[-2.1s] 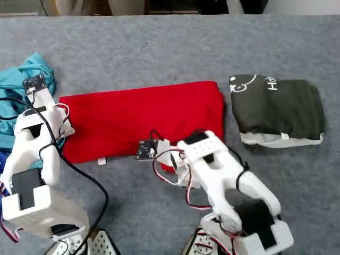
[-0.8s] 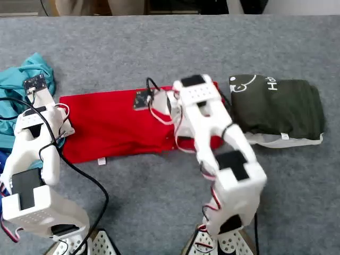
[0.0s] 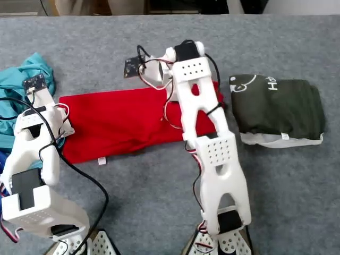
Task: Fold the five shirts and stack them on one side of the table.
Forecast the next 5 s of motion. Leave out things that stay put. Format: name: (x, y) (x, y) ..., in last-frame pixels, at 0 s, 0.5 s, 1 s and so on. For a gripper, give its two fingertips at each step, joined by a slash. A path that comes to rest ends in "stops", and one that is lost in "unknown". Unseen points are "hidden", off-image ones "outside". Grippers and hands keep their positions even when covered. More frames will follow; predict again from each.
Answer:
red shirt: (141, 120) (141, 120) (141, 120) (141, 120) (141, 120) (141, 120) (141, 120) (150, 119) (160, 117) (178, 114) (182, 114)
left gripper: (57, 137)/(63, 135) (57, 137)/(63, 135) (59, 133)/(66, 131) (63, 122)/(74, 119) (66, 118)/(77, 115) (68, 119)/(76, 117) (70, 120)/(75, 119) (95, 116)/(99, 115) (135, 109)/(139, 109) (185, 99)/(190, 99) (174, 86)/(181, 85)
right gripper: (184, 99)/(188, 96) (176, 106)/(186, 100) (175, 111)/(185, 105) (201, 101)/(210, 96) (214, 98)/(222, 93) (217, 101)/(226, 96) (221, 104)/(229, 98) (243, 101)/(252, 97) (286, 114)/(293, 109) (302, 136)/(310, 132) (277, 132)/(285, 128)

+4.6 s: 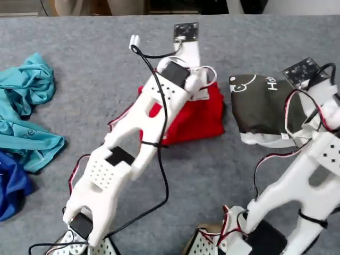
left gripper: (195, 97)/(200, 97) (169, 84)/(176, 82) (142, 71)/(152, 68) (115, 68)/(127, 64) (89, 108)/(100, 105) (85, 127)/(95, 125) (113, 116)/(123, 115) (141, 106)/(151, 106) (134, 105)/(144, 105) (127, 104)/(136, 104) (120, 104)/(129, 104)
right gripper: (304, 141)/(312, 137) (270, 130)/(279, 125) (237, 118)/(246, 114) (209, 111)/(219, 106) (207, 121)/(218, 117) (207, 129)/(218, 126) (211, 135)/(222, 133) (215, 141)/(226, 140) (213, 141)/(224, 140) (211, 141)/(223, 141) (209, 141)/(222, 141)

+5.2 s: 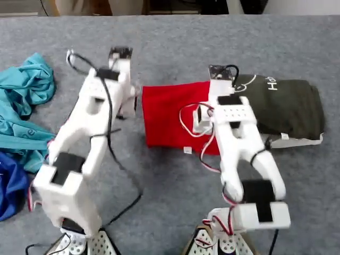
red shirt: (184, 117) (184, 116) (183, 114) (192, 98) (261, 89) (272, 96) (274, 98) stops
teal printed shirt: (24, 113) (24, 113) (24, 113) (24, 113) (24, 113) (24, 113) (24, 113) (29, 112) (83, 120) (132, 132) (140, 136)
left gripper: (116, 117)/(124, 118) (114, 148)/(122, 148) (114, 149)/(122, 149) (111, 148)/(118, 148) (111, 148)/(118, 148) (113, 148)/(120, 148) (37, 117)/(51, 113) (34, 122)/(42, 120) (102, 122)/(108, 123) (128, 113)/(139, 114) (96, 125)/(111, 126)
right gripper: (205, 135)/(218, 135) (206, 130)/(214, 130) (203, 122)/(208, 122) (215, 96)/(220, 96) (287, 94)/(292, 95) (302, 103)/(307, 104) (314, 96)/(324, 98) (296, 98)/(305, 100) (288, 99)/(298, 101) (256, 100)/(266, 100) (198, 108)/(206, 106)

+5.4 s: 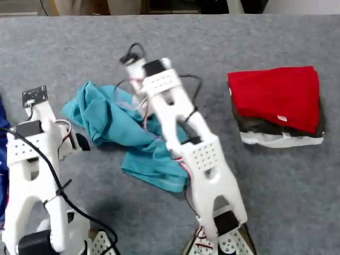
teal printed shirt: (138, 135) (157, 122) (160, 121) (154, 122) (137, 127) (119, 132) (114, 133) (116, 131) (130, 114) (155, 102) (164, 118)
left gripper: (73, 147)/(88, 148) (116, 157)/(130, 158) (150, 161)/(160, 163) (133, 154)/(137, 155) (95, 135)/(100, 135) (58, 116)/(62, 114) (44, 112)/(49, 111) (46, 120)/(51, 119) (50, 129)/(58, 131) (64, 137)/(76, 146) (109, 151)/(121, 160)
right gripper: (149, 117)/(155, 114) (194, 94)/(199, 92) (201, 94)/(206, 93) (196, 98)/(202, 96) (181, 109)/(191, 105) (167, 120)/(179, 113) (162, 110)/(173, 104) (163, 88)/(171, 84) (178, 52)/(184, 49) (196, 32)/(203, 29) (192, 56)/(198, 54)

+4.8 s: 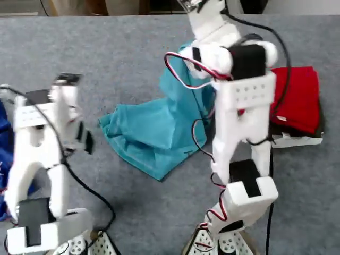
teal printed shirt: (164, 118) (165, 116) (166, 116) (160, 121) (148, 132) (143, 143) (144, 142) (146, 138) (145, 130) (141, 129) (141, 129)
left gripper: (78, 142)/(90, 154) (140, 159)/(149, 164) (155, 173)/(160, 174) (119, 169)/(124, 167) (77, 154)/(88, 150) (76, 161)/(89, 160) (93, 150)/(104, 150) (114, 139)/(121, 138) (103, 108)/(110, 106) (95, 98)/(108, 96) (81, 131)/(90, 129)
right gripper: (190, 53)/(196, 50) (200, 56)/(206, 54) (212, 55)/(218, 54) (207, 62)/(213, 60) (195, 78)/(201, 76) (190, 92)/(196, 89) (197, 89)/(203, 87) (203, 80)/(209, 78) (197, 72)/(203, 70) (188, 80)/(193, 79) (188, 79)/(193, 78)

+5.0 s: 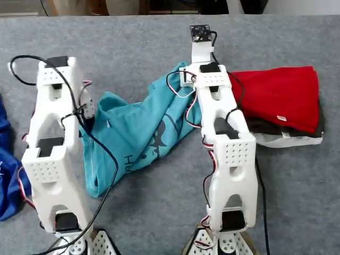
teal printed shirt: (141, 129) (141, 129) (141, 129) (141, 129) (141, 129) (141, 126) (140, 114) (131, 85) (142, 120) (143, 132) (134, 118)
left gripper: (81, 131)/(90, 129) (96, 124)/(105, 125) (96, 121)/(105, 120) (96, 122)/(106, 121) (97, 123)/(102, 122) (98, 108)/(103, 107) (92, 84)/(97, 83) (45, 78)/(51, 77) (10, 118)/(18, 117) (44, 124)/(50, 122) (66, 103)/(71, 101)
right gripper: (188, 79)/(193, 78) (188, 79)/(193, 78) (188, 79)/(193, 78) (188, 79)/(193, 78) (188, 79)/(193, 78) (188, 79)/(193, 78) (200, 62)/(206, 62) (219, 24)/(228, 23) (248, 53)/(275, 53) (208, 64)/(227, 62) (167, 58)/(174, 55)

